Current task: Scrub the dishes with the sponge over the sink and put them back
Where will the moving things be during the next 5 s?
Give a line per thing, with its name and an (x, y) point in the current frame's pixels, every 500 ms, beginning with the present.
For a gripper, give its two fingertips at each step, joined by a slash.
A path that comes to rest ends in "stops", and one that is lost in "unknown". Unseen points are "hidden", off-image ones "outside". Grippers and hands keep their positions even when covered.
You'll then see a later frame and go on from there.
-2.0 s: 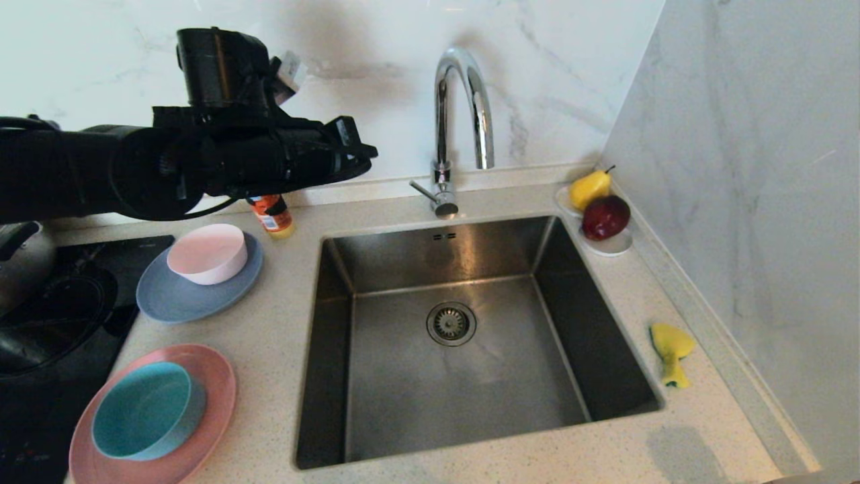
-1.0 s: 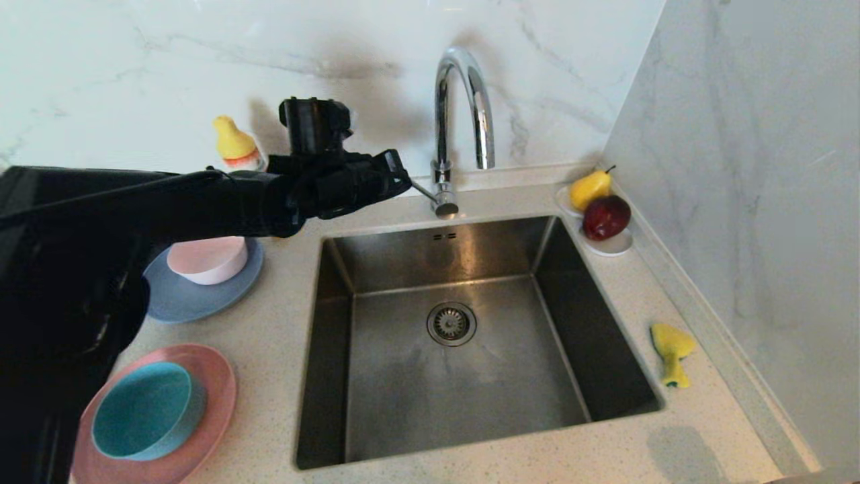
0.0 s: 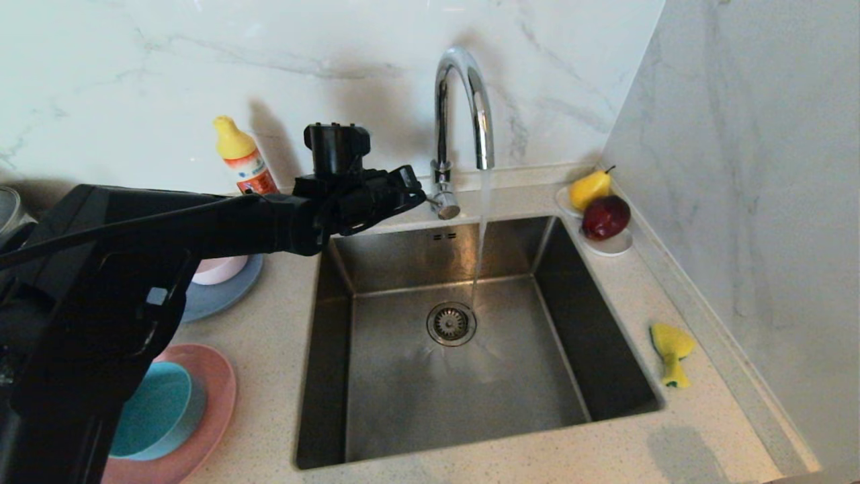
robot's left gripper: (413, 189)/(414, 189) (411, 189)/(411, 188) (362, 116)/(363, 115) (178, 48)/(179, 48) outside outside outside outside outside stops

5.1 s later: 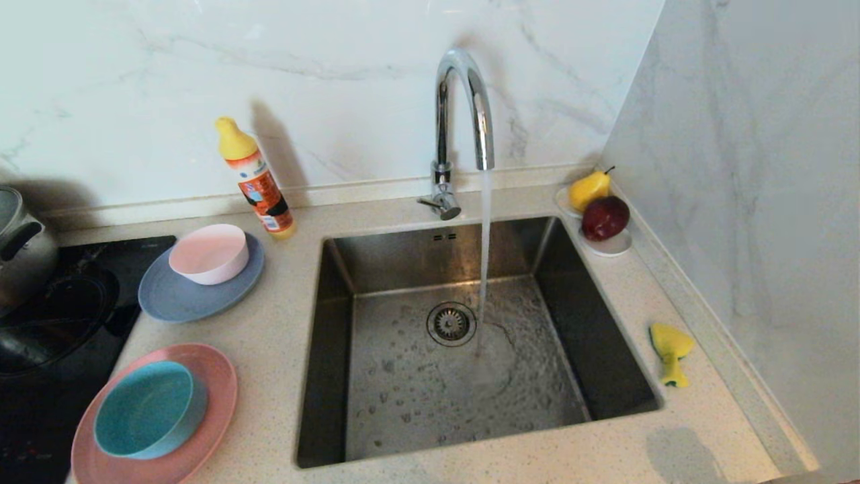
robot's right gripper: outside outside outside outside (798, 384)/(799, 384) (717, 359)/(718, 359) (684, 348)/(686, 348) (681, 345)/(683, 345) (673, 335)/(688, 336) (655, 343)/(705, 351) (645, 342)/(706, 355)

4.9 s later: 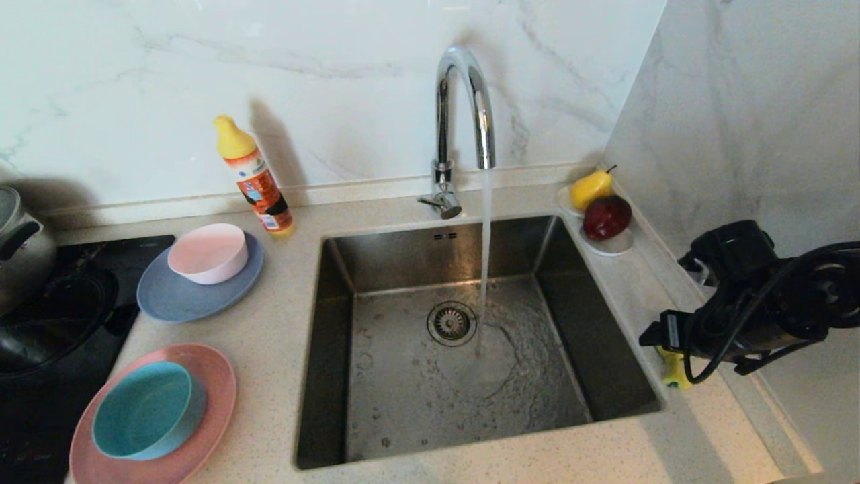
robot's right gripper: (647, 341)/(707, 354) (642, 340)/(706, 354) (661, 347)/(693, 354) (678, 354)/(679, 354) (681, 341)/(682, 341) (690, 332)/(691, 331) (681, 336)/(683, 336) (677, 337)/(679, 337) (662, 337)/(695, 331) (649, 336)/(701, 327) (652, 352)/(711, 342)

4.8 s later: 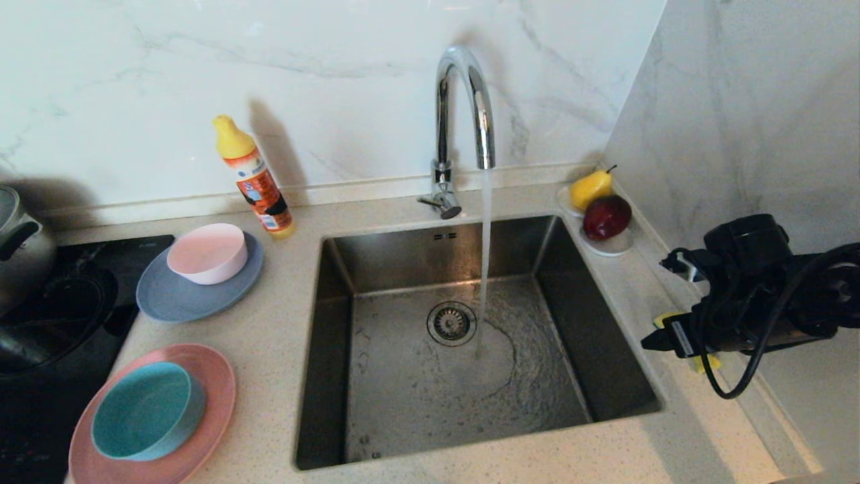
robot's right gripper: (649, 344)/(706, 335) (658, 361)/(719, 350) (662, 372)/(726, 361) (667, 373)/(719, 365) (691, 370)/(693, 369) (694, 361)/(695, 360) (696, 365)/(697, 365) (684, 378)/(707, 373) (670, 374)/(720, 366) (663, 365)/(725, 361) (672, 368)/(714, 365)

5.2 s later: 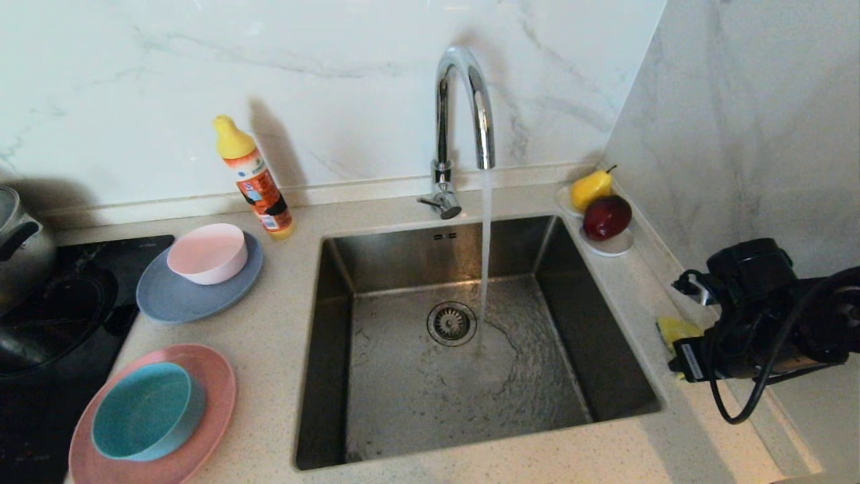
yellow and green sponge: (684, 347) (688, 343) (683, 354) (676, 368) (675, 379) (677, 388) (674, 386) (668, 379) (661, 375) stops
robot's left gripper: outside outside outside outside outside outside outside (8, 287)/(9, 287) (74, 320)/(75, 319) (88, 335)/(130, 307) (96, 350)/(152, 309)
robot's right gripper: (679, 367)/(708, 365) (695, 364)/(696, 364) (684, 366)/(685, 366) (682, 391)/(683, 391) (685, 403)/(686, 403) (689, 416)/(690, 416) (690, 415)/(691, 415) (681, 403)/(683, 402) (671, 400)/(673, 400) stops

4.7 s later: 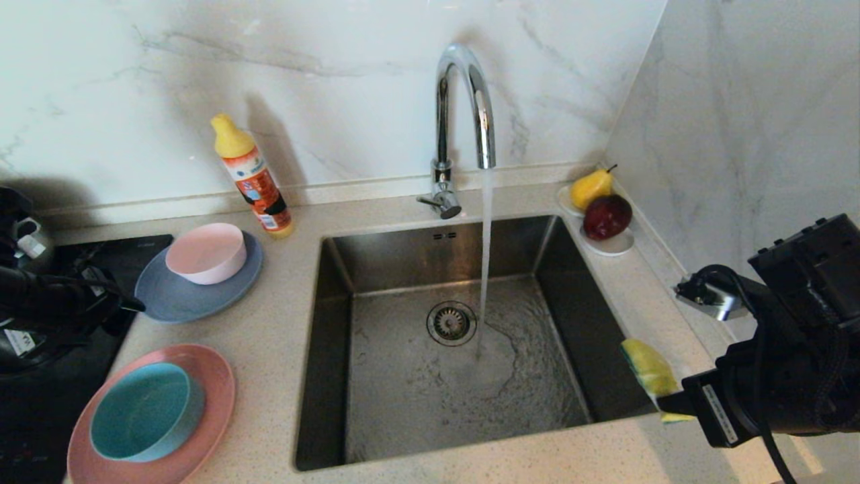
yellow and green sponge: (656, 378) (655, 376) (654, 374) (651, 375) (644, 374) (638, 373) (637, 374) (638, 375) (638, 374) (640, 373) (645, 371)
pink bowl: (207, 254) (207, 254) (207, 254) (207, 254) (207, 254) (205, 255) (201, 258) (199, 260) (197, 268) (184, 250) (160, 197)
robot's left gripper: (89, 341)/(138, 307) (98, 352)/(157, 308) (104, 349)/(164, 303) (110, 326)/(165, 277) (129, 300)/(180, 255) (150, 306)/(199, 265) (143, 309)/(195, 269) (140, 310)/(191, 274) (162, 295)/(170, 290) (154, 288)/(155, 287) (102, 231)/(103, 230)
robot's right gripper: (666, 402)/(667, 401) (665, 403)/(666, 402) (663, 397)/(664, 397) (663, 398)/(664, 397) (651, 393)/(652, 392) stops

